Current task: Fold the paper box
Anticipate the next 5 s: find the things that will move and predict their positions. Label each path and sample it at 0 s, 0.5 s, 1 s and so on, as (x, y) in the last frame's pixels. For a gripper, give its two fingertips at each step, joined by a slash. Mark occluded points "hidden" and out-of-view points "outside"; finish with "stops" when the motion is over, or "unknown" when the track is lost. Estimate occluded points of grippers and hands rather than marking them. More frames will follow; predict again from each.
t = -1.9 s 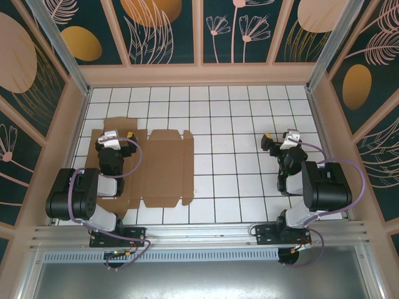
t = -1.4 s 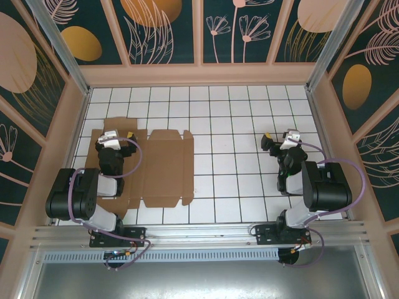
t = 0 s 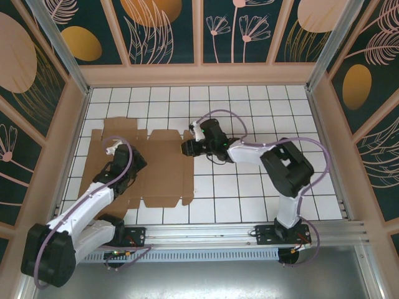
brown cardboard box: (136, 167) (139, 164) (157, 149) (193, 143) (204, 148) (203, 151) (202, 154) (201, 155) (200, 157) stops
robot's left gripper: (138, 157)/(138, 157) (144, 168)/(145, 168) (160, 154)/(161, 153) (191, 141)/(191, 141) (194, 139)/(194, 139) (192, 153)/(193, 153) (186, 158)/(187, 158) (184, 149)/(184, 149) (203, 138)/(205, 138) (191, 153)/(192, 153) (187, 152)/(188, 152)
robot's right gripper: (182, 148)/(187, 146) (179, 147)/(179, 147) (200, 154)/(200, 153) (199, 179)/(199, 179) (211, 155)/(212, 155) (219, 146)/(221, 146) (215, 162)/(218, 162) (203, 170)/(215, 170) (219, 145)/(232, 148) (231, 142)/(248, 144) (235, 141)/(248, 145)

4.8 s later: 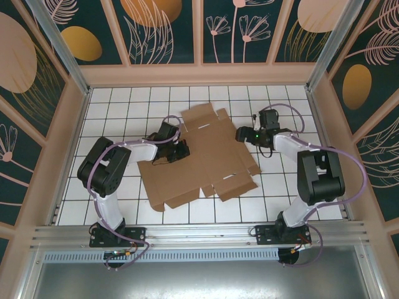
brown cardboard box: (198, 158) (197, 156) (197, 155) (200, 152) (205, 147) (200, 145) (195, 146) (201, 144) (207, 143) (211, 144) (212, 143)
robot's right gripper: (239, 136)/(255, 139) (229, 142)/(237, 146) (227, 150)/(231, 154) (237, 146)/(238, 146) (242, 135)/(243, 135) (208, 137)/(222, 137) (192, 142)/(211, 139) (201, 133)/(220, 133) (232, 130)/(242, 130) (241, 130)/(247, 130) (241, 130)/(248, 129)

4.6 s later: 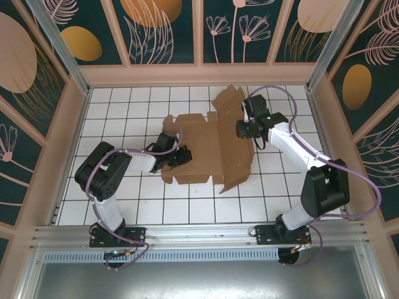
brown cardboard box: (211, 144) (212, 143) (212, 142) (212, 141) (202, 142) (194, 146) (191, 148) (191, 151) (192, 156) (184, 156) (180, 155)
robot's left gripper: (191, 157)/(191, 157) (191, 157)/(192, 157) (192, 157)/(192, 156) (192, 156)/(192, 156) (183, 140)/(186, 139) (182, 124)/(187, 120) (185, 113)/(190, 109) (190, 110)/(190, 110) (185, 116)/(185, 115) (176, 116)/(176, 116) (163, 119)/(163, 118)
robot's right gripper: (240, 130)/(247, 130) (241, 129)/(249, 128) (248, 127)/(248, 127) (247, 126)/(247, 126) (229, 119)/(229, 119) (214, 120)/(214, 120) (211, 120)/(211, 120) (209, 121)/(209, 121) (201, 132)/(208, 119) (204, 136)/(216, 123) (222, 125)/(236, 121)

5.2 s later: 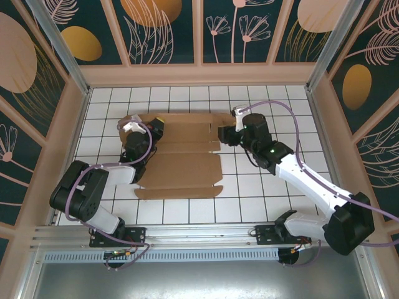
robot's right gripper: (221, 128)/(234, 125) (227, 117)/(238, 119) (214, 116)/(225, 121) (209, 119)/(219, 124) (204, 117)/(210, 122) (204, 117)/(210, 122) (217, 121)/(227, 126) (210, 148)/(217, 149) (211, 144)/(220, 146) (219, 142)/(231, 145) (218, 138)/(227, 141)

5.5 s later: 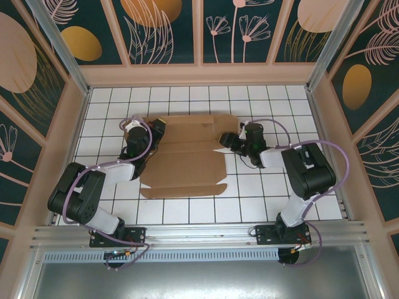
robot's right gripper: (221, 139)/(229, 143) (224, 146)/(229, 149) (215, 137)/(221, 139) (214, 140)/(222, 143) (206, 138)/(212, 140) (199, 141)/(205, 143) (203, 140)/(210, 141) (216, 126)/(225, 126) (213, 133)/(224, 129) (247, 111)/(256, 112) (235, 130)/(243, 127)

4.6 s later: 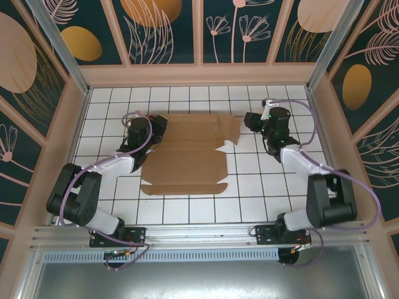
robot's right gripper: (248, 114)/(257, 115) (229, 133)/(237, 130) (221, 138)/(228, 133) (219, 138)/(225, 133) (218, 136)/(226, 129) (217, 132)/(222, 128) (218, 125)/(222, 123) (218, 121)/(220, 120) (216, 122)/(221, 121) (218, 122)/(221, 121) (215, 127)/(230, 123)

